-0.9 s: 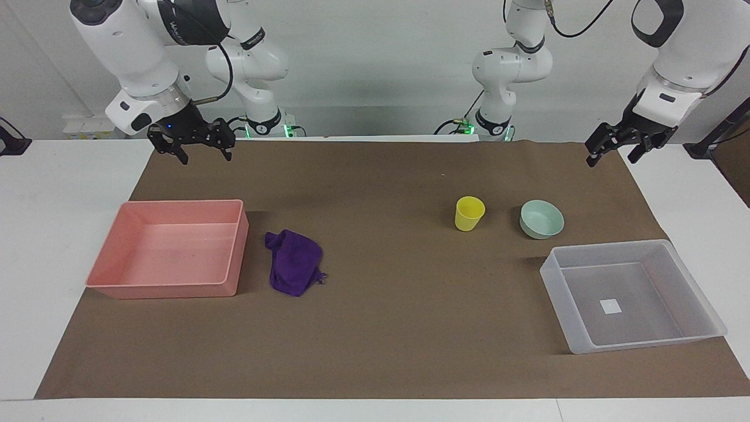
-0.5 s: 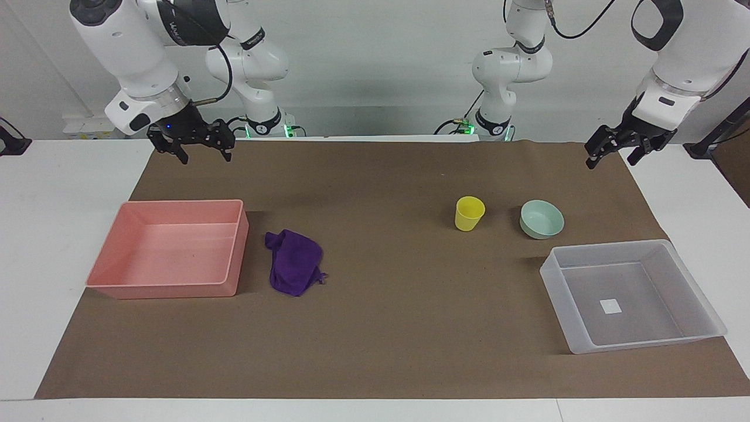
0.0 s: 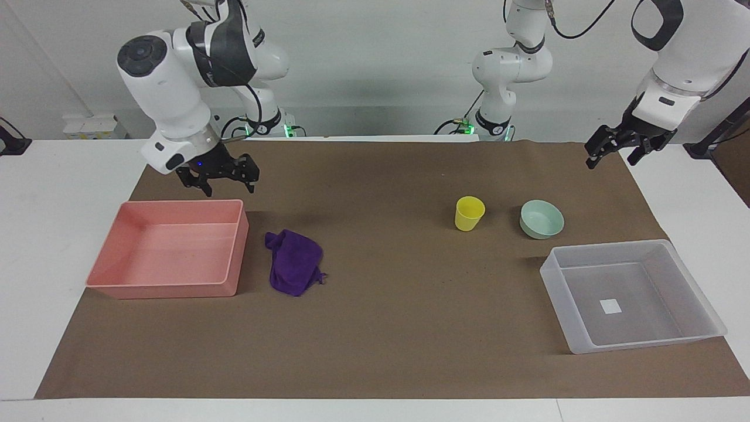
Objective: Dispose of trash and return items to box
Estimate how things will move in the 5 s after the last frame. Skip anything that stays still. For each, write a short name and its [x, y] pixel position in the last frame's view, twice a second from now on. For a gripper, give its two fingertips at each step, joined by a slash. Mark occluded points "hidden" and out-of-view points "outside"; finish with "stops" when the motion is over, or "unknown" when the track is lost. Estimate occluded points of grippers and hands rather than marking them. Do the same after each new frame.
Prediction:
purple cloth: [294, 263] [294, 263] [295, 265] [289, 260] [238, 230] [200, 216] [197, 233] [204, 247] stops
pale green bowl: [541, 219] [541, 219] [541, 219] [533, 216] [580, 246] [608, 279] [603, 301] stops
yellow cup: [470, 213] [470, 213] [470, 213] [470, 213] [470, 213] [470, 213] [470, 213] [470, 213] [470, 213] [470, 213] [487, 222]
robot's left gripper: [593, 165]/[631, 162] [581, 190]/[617, 186] [538, 215]/[561, 212] [549, 217]/[551, 216] [615, 195]/[616, 195] [625, 293]/[626, 292] [628, 286]/[650, 280] [512, 202]/[545, 195] [476, 201]/[505, 195] [475, 207]/[481, 206] [489, 214]/[490, 214]
robot's right gripper: [210, 192]/[249, 189] [253, 239]/[287, 234] [276, 249]/[293, 247] [281, 239]/[282, 239] [245, 198]/[246, 198] [176, 184]/[177, 184] [188, 213]/[191, 213] [183, 222]/[204, 222] [185, 201]/[223, 197] [193, 166]/[233, 160] [189, 146]/[230, 140]

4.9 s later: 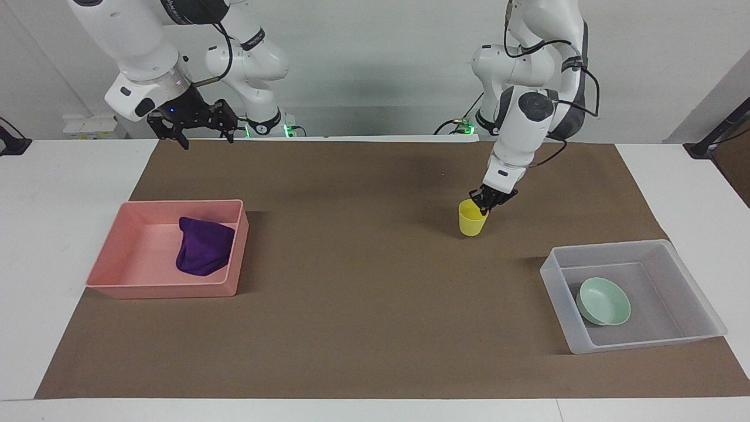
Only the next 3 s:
yellow cup: [472, 218] [568, 247] [612, 278] [606, 297] stops
robot's left gripper: [483, 214]/[484, 214] [607, 214]/[608, 213] [624, 279]/[625, 278] [615, 286]/[627, 278] [603, 194]/[640, 187] [595, 184]/[633, 179] [596, 184]/[633, 179]

